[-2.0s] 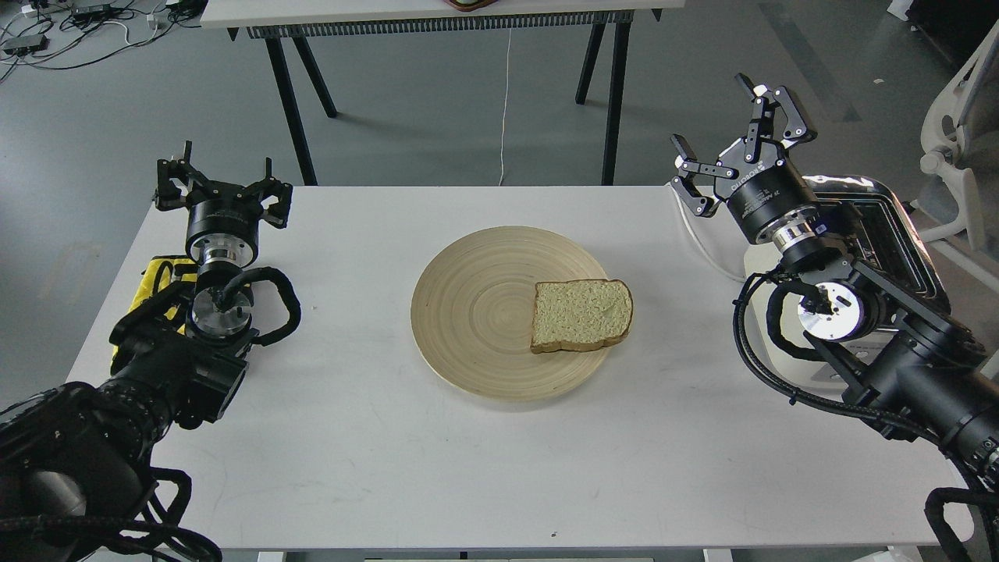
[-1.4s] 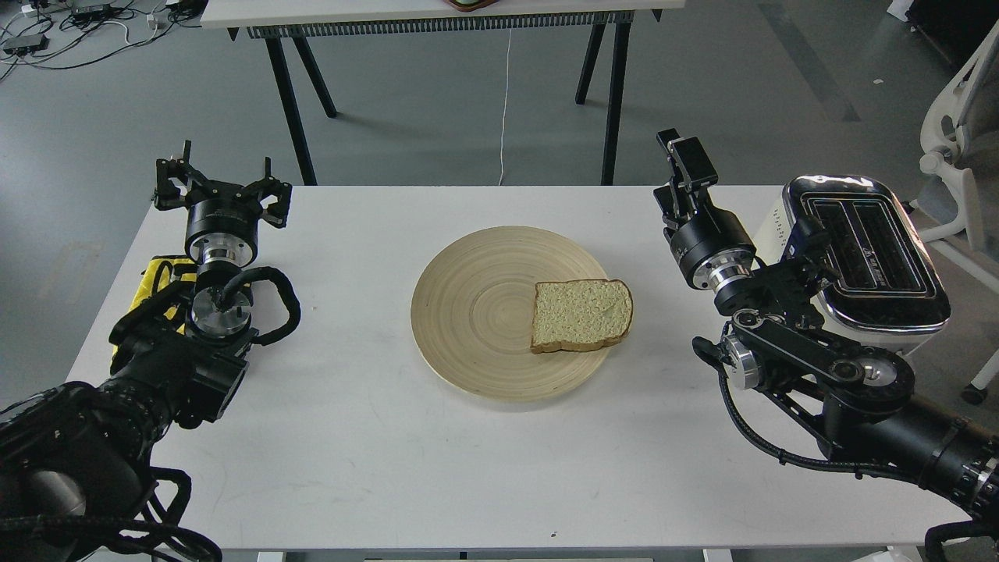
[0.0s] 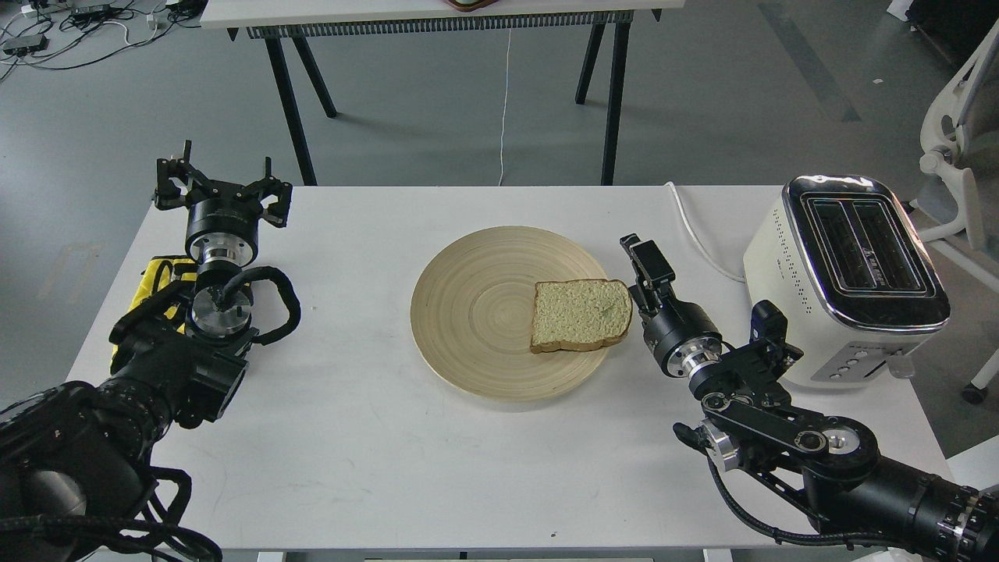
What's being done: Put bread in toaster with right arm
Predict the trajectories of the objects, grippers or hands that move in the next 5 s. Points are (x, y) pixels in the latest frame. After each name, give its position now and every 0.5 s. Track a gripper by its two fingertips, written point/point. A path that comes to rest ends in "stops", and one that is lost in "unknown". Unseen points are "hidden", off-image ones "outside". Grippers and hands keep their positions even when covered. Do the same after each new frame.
slice of bread: (581, 315) (581, 315) (581, 315) (581, 315) (581, 315) (581, 314) (578, 291) (576, 266) (688, 204) (844, 140) (940, 118)
robot's right gripper: (628, 239)/(634, 284) (642, 264)/(652, 308) (641, 285)/(653, 320) (618, 304)/(629, 331) (619, 309)/(626, 326) (621, 311)/(626, 322) (621, 311)/(624, 318) (615, 260)/(618, 267) (691, 164)/(694, 172) (890, 87)/(893, 95) outside

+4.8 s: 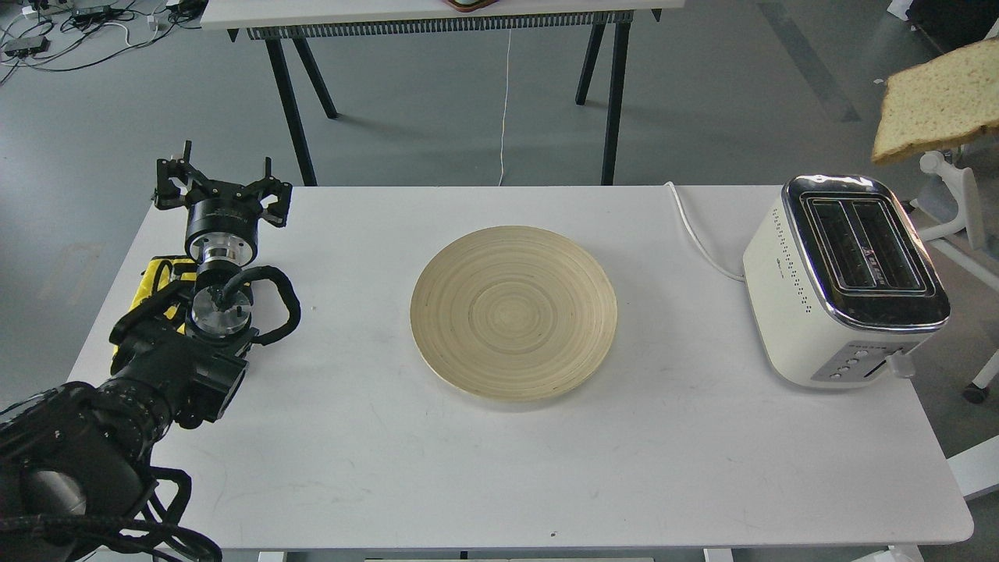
slice of bread: (941, 100) (937, 148) (927, 190) (898, 204) (891, 209) (899, 211) (907, 214) (901, 220) (892, 227) (875, 232) (864, 237)
robot's right gripper: outside outside (985, 172)/(993, 177) (951, 186)/(959, 191) (941, 197)/(949, 202) (955, 202)/(963, 207) (959, 206)/(967, 210) (965, 198)/(972, 202) (958, 210)/(967, 215) (908, 211)/(930, 226) (899, 155)/(933, 192)

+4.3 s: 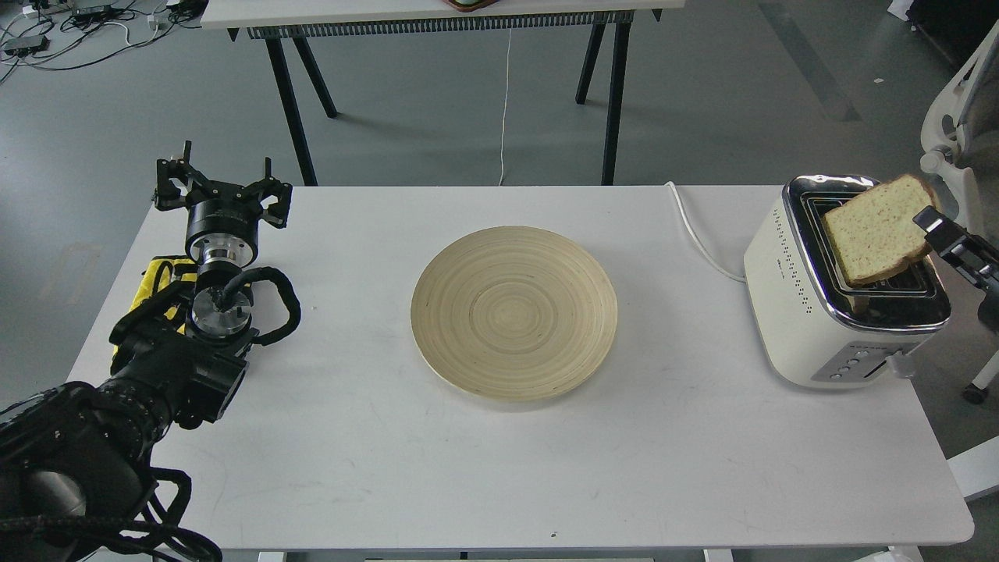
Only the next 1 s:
slice of bread: (879, 231) (867, 235) (855, 240)
robot's right gripper: (923, 214)/(935, 222) (896, 195)/(936, 228) (905, 37)/(888, 106)

